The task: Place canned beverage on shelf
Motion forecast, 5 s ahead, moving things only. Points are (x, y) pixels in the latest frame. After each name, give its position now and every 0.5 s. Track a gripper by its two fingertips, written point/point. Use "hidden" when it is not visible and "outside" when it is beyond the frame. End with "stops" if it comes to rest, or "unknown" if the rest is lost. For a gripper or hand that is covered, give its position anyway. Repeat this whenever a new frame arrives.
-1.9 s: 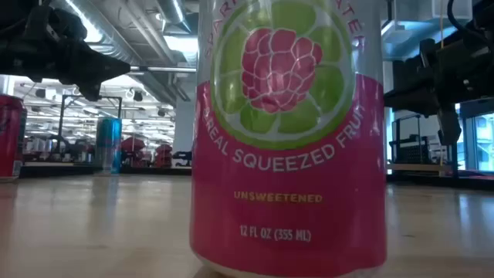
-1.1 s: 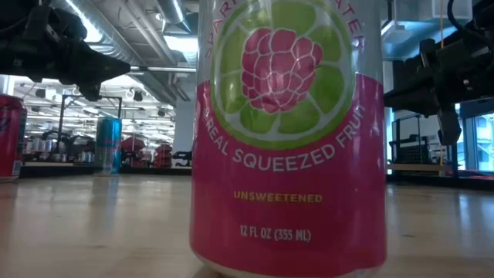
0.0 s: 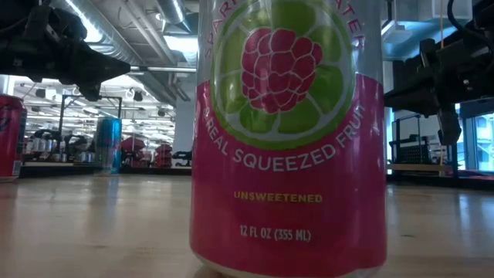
robot's left gripper: (129, 69)/(129, 69) (129, 69)/(129, 69) (132, 43)/(132, 43) (135, 24)/(135, 24) (179, 18)/(179, 18) (212, 26)/(212, 26) (223, 41)/(224, 38) (257, 65)/(261, 53) (261, 70)/(267, 58) (265, 107)/(273, 100) (265, 111)/(271, 106)
robot's right gripper: (380, 105)/(380, 103) (380, 105)/(380, 103) (380, 105)/(380, 103) (378, 85)/(378, 84) (378, 86)/(378, 84) (378, 78)/(378, 77) (382, 45)/(382, 46) (374, 21)/(373, 22) (368, 10)/(368, 11) (363, 11)/(363, 12) (363, 11)/(363, 12)

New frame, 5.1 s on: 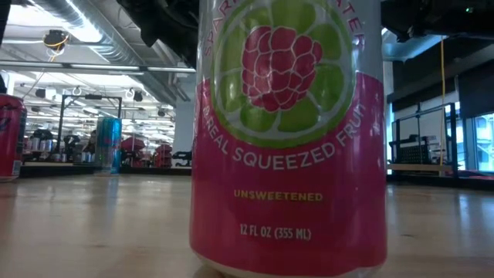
robot's left gripper: (265, 113)/(272, 108) (267, 116)/(271, 113) (299, 37)/(305, 30) (300, 68)/(305, 64) (293, 99)/(297, 96) (292, 114)/(297, 112) (290, 115)/(295, 114) (292, 93)/(301, 91) (247, 72)/(254, 67) (173, 74)/(182, 74) (122, 82)/(139, 86)
robot's right gripper: (363, 11)/(363, 12) (363, 11)/(363, 12) (363, 11)/(363, 12) (362, 16)/(362, 16) stops

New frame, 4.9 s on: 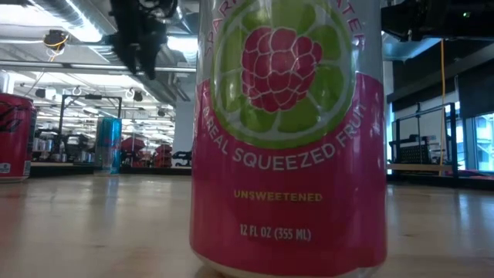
slim teal beverage can: (108, 146) (108, 146) (108, 146) (108, 145) (124, 137) (178, 103) hidden hidden hidden hidden hidden
robot's left gripper: (133, 78)/(148, 80) (104, 100)/(123, 104) (103, 111)/(123, 115) (103, 128)/(121, 133) (116, 126)/(125, 128) (178, 83)/(183, 78) (243, 88)/(246, 81) (261, 115)/(264, 109) (269, 119)/(274, 113) (251, 83)/(251, 78) (221, 68)/(220, 60)

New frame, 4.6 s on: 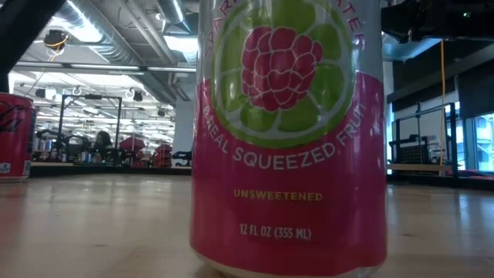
robot's left gripper: (247, 75)/(247, 72) (223, 69)/(221, 60) (211, 103)/(208, 99) (206, 104)/(201, 98) (206, 104)/(200, 98) (206, 105)/(199, 98) (206, 105)/(199, 98) stops
robot's right gripper: (361, 18)/(361, 19) (358, 16)/(358, 17) (321, 59)/(321, 60) (305, 92)/(301, 100) (287, 122)/(283, 132) (254, 137)/(255, 139) (247, 138)/(249, 137) (276, 89)/(279, 87) (281, 105)/(285, 105) (275, 122)/(281, 122) (274, 128)/(280, 128)

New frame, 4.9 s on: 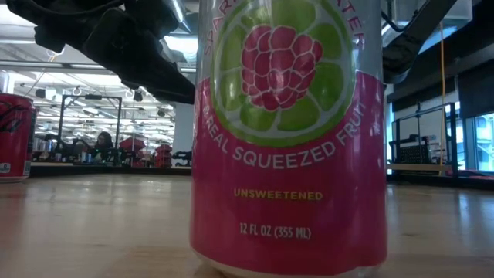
robot's left gripper: (206, 103)/(198, 94) (206, 102)/(198, 94) (206, 102)/(198, 93) (212, 93)/(208, 83) (217, 99)/(226, 92) (223, 91)/(241, 82) (232, 125)/(253, 125) (230, 132)/(250, 130) (231, 135)/(247, 134) (237, 123)/(246, 121) (252, 86)/(244, 73)
robot's right gripper: (274, 128)/(280, 128) (273, 128)/(281, 127) (280, 106)/(288, 106) (300, 68)/(306, 73) (296, 60)/(296, 65) (296, 67)/(299, 68) (297, 68)/(299, 69) (297, 67)/(299, 68) (296, 67)/(299, 68) (297, 70)/(300, 71) (308, 31)/(295, 40)

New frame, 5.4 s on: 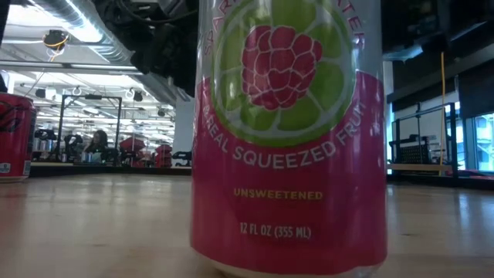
robot's left gripper: (258, 105)/(242, 95) (264, 112)/(248, 106) (245, 73)/(236, 56) (211, 133)/(208, 127) (222, 149)/(231, 147) (216, 149)/(228, 150) (210, 149)/(221, 152) (207, 135)/(216, 136) (209, 133)/(218, 134) stops
robot's right gripper: (327, 40)/(297, 56) (307, 66)/(284, 79) (291, 78)/(280, 87) (281, 136)/(284, 132) (265, 144)/(269, 138) (274, 151)/(274, 145) (279, 136)/(275, 136) (257, 102)/(252, 115) (246, 109)/(242, 120) (244, 110)/(240, 123) (229, 120)/(227, 130)

